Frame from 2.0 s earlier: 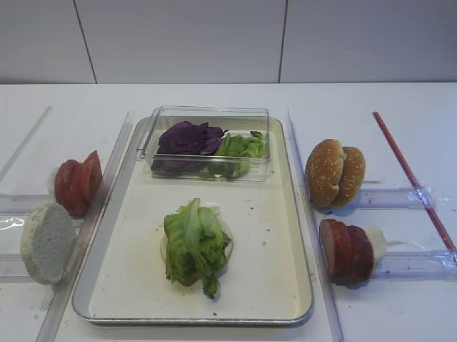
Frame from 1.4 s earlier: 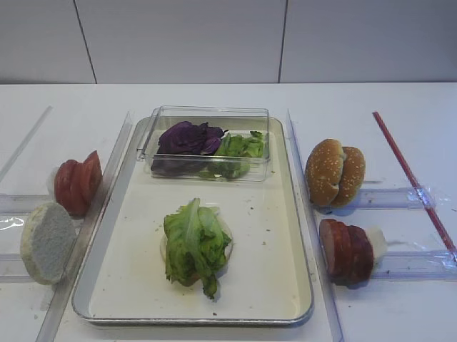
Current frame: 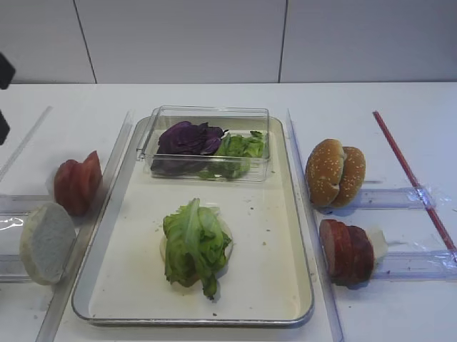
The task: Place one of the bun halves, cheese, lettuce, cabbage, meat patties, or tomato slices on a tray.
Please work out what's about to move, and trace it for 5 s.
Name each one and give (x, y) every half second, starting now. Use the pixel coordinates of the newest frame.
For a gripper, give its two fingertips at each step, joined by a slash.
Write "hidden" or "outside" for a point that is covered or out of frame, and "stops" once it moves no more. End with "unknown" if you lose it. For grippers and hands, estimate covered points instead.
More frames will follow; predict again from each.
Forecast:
red tomato slice: (90, 177) (90, 177) (90, 177) (90, 177) (90, 178) (90, 178) (93, 155) (83, 146) (53, 181) (102, 198) (166, 215)
robot's left gripper: outside (65, 131)/(94, 133) (81, 162)/(108, 165) (89, 173)/(114, 176) (92, 172)/(101, 173) (93, 171)/(100, 172) (92, 143)/(100, 143) (79, 130)/(88, 129) (46, 173)/(55, 173) (91, 191)/(99, 189) (171, 205)/(177, 203)

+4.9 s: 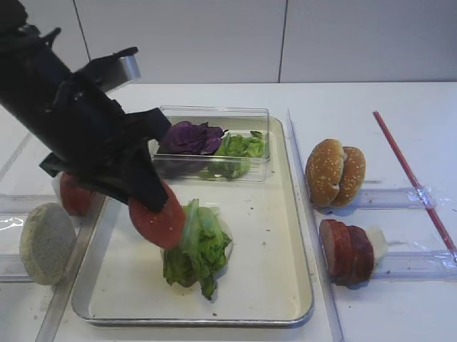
red tomato slice: (157, 213) (196, 222) (201, 226) (196, 229) (193, 230) (189, 230) stops
robot's left gripper: (152, 206)/(159, 205) (194, 216)/(200, 214) (197, 220)/(202, 219) (188, 225)/(194, 223) (183, 225)/(200, 219) (160, 232)/(178, 227) (158, 235)/(177, 230) (148, 199)/(167, 195) (125, 179)/(145, 179) (70, 134)/(91, 136) outside

